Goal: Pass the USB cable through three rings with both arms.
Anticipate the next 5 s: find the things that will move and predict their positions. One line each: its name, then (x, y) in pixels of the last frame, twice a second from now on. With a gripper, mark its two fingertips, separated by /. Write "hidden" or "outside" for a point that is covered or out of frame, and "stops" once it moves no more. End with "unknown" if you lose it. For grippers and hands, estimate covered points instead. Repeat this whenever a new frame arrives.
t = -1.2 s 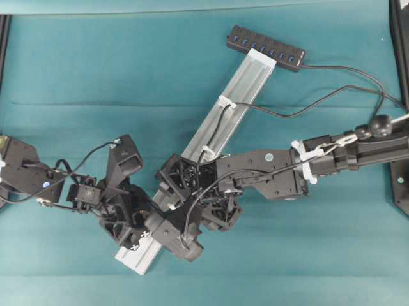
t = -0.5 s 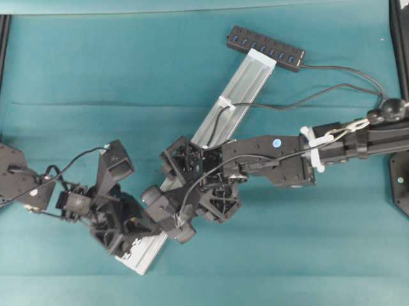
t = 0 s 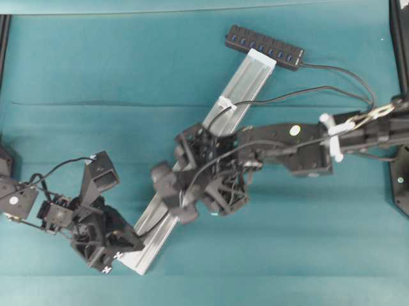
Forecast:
robot's left gripper: (143, 244)/(144, 248) (128, 247)/(129, 250) (121, 244)/(122, 248) (121, 244)/(122, 248) (122, 245)/(123, 248) (120, 233)/(124, 264) (132, 214)/(134, 247) (147, 179)/(142, 222) (128, 140)/(120, 187) (79, 123)/(69, 171) (63, 119)/(52, 168)
robot's right gripper: (199, 200)/(179, 165) (211, 183)/(198, 145) (217, 181)/(206, 142) (219, 175)/(216, 136) (205, 146)/(207, 105) (206, 143)/(210, 103) (201, 143)/(206, 103) (196, 138)/(204, 98) (207, 127)/(216, 86) (219, 132)/(226, 87) (228, 134)/(233, 88)

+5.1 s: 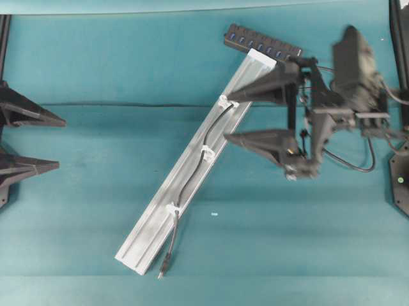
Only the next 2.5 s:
robot's left gripper: (63, 119)/(52, 169) (47, 112)/(36, 166) (27, 99)/(14, 156) (38, 98)/(26, 156) (46, 102)/(34, 159) (53, 105)/(42, 161)
robot's right gripper: (230, 141)/(234, 94) (282, 144)/(282, 98) (324, 148)/(320, 102) (366, 151)/(359, 105) (373, 150)/(366, 103) (371, 149)/(364, 102)

